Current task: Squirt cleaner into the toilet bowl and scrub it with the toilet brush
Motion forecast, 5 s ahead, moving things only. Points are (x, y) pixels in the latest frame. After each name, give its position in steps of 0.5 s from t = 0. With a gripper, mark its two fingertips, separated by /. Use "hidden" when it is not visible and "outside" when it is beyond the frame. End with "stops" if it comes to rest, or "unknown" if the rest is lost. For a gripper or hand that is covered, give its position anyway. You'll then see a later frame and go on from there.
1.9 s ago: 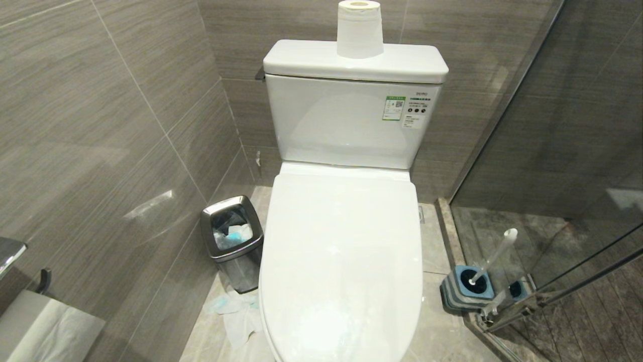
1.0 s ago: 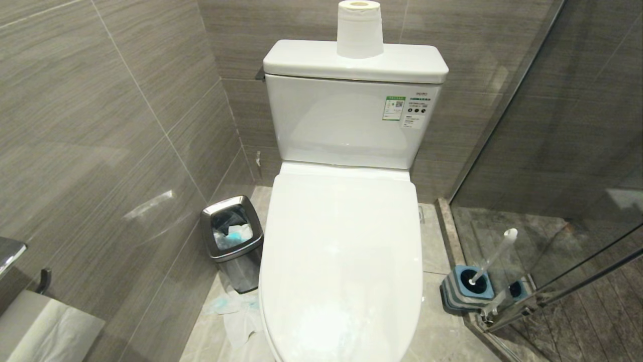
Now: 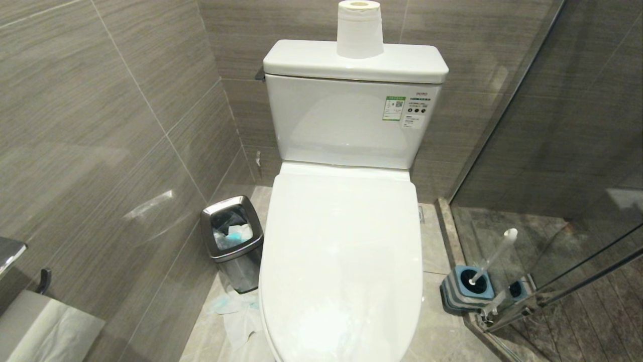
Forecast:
robot's left gripper: outside outside outside outside outside (43, 221)/(45, 222) (127, 263)/(128, 264) (170, 278)/(171, 278) (173, 316)/(175, 317) (197, 322)/(198, 322) (197, 336)/(198, 336)

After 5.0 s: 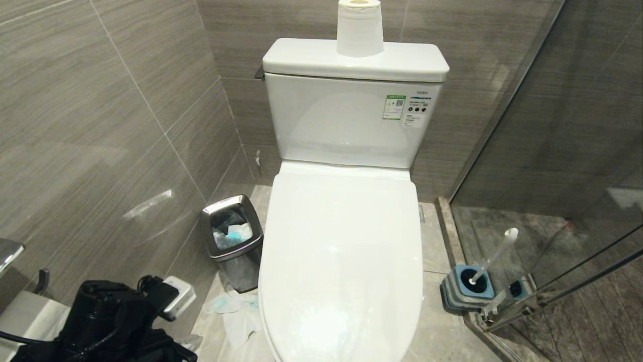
robot's left gripper: (197, 336)/(198, 336) (204, 360)/(205, 361) outside (227, 360)/(228, 361) (231, 336)/(232, 336) (228, 326)/(229, 326) (229, 321)/(230, 320) (221, 325)/(233, 319) (212, 342)/(216, 330) (222, 348)/(227, 338) (236, 348)/(241, 340)

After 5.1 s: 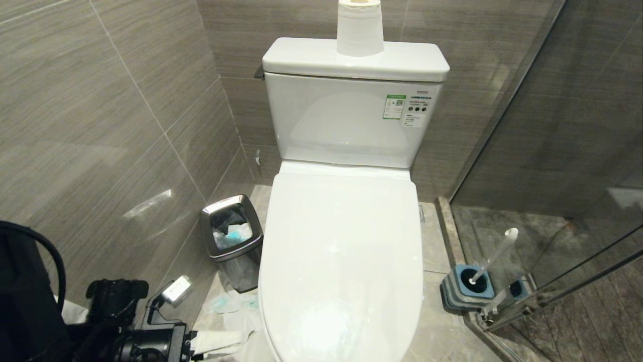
robot's left gripper: (239, 346)/(244, 338) (247, 334)/(253, 326) (253, 331)/(261, 323) (260, 325)/(269, 319) (264, 324)/(276, 319) (263, 321)/(279, 318) (261, 322)/(280, 325) (262, 346)/(282, 348) (267, 342)/(289, 345) (269, 337)/(292, 339) (284, 319)/(304, 312)

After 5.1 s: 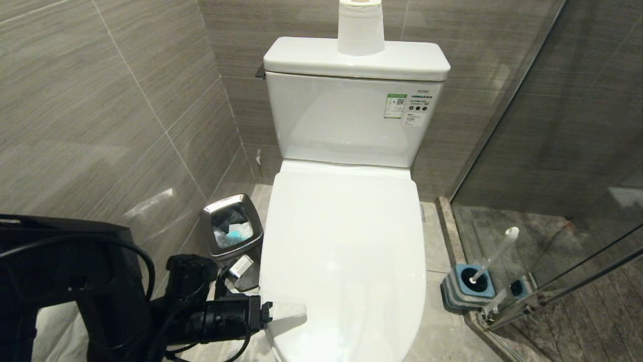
white toilet lid: (343, 270) (343, 269) (344, 269) (345, 268) (345, 267) (345, 266) (345, 261) (346, 252) (347, 243) (348, 232) (349, 216)
white toilet seat ring: hidden hidden hidden hidden (345, 274) (345, 273) (345, 268) (346, 261) (347, 252) (347, 241) (349, 225)
robot's left gripper: (286, 317)/(305, 309) (278, 308)/(295, 294) (273, 314)/(287, 296) (283, 307)/(293, 279) (275, 291)/(282, 263) (272, 287)/(279, 258) (267, 271)/(267, 234) (267, 254)/(260, 211) (266, 244)/(257, 200) (266, 232)/(255, 186) (271, 212)/(256, 161)

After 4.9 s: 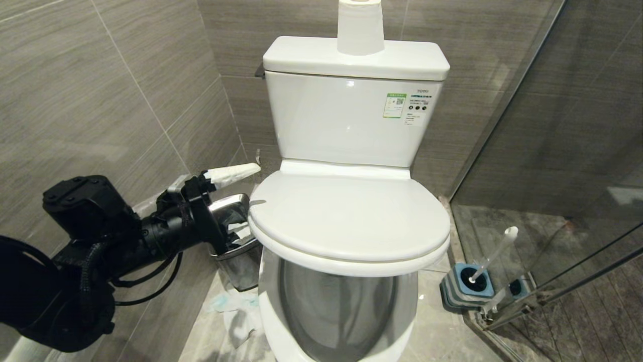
white toilet lid: (349, 218) (350, 203) (351, 186) (353, 167) (354, 142) (355, 122) (356, 109) (356, 96) (356, 86) stops
white toilet seat ring: (349, 227) (350, 212) (351, 195) (353, 176) (354, 152) (355, 131) (355, 117) (355, 104) (355, 93) stops
robot's left gripper: (271, 215)/(256, 163) (272, 202)/(254, 149) (273, 191)/(256, 136) (278, 175)/(260, 117) (279, 152)/(257, 90) (283, 134)/(260, 74) (282, 118)/(259, 60) (282, 93)/(258, 37) (294, 96)/(276, 50) (296, 102)/(287, 67) (297, 102)/(293, 75)

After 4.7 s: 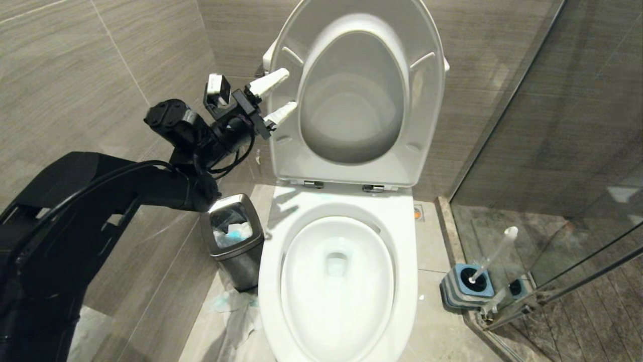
robot's left gripper: (296, 103)/(289, 71) (296, 106)/(296, 84) (290, 100)/(296, 86) (283, 88)/(286, 77) (281, 64)/(281, 64) (287, 32)/(287, 31) outside outside outside outside outside

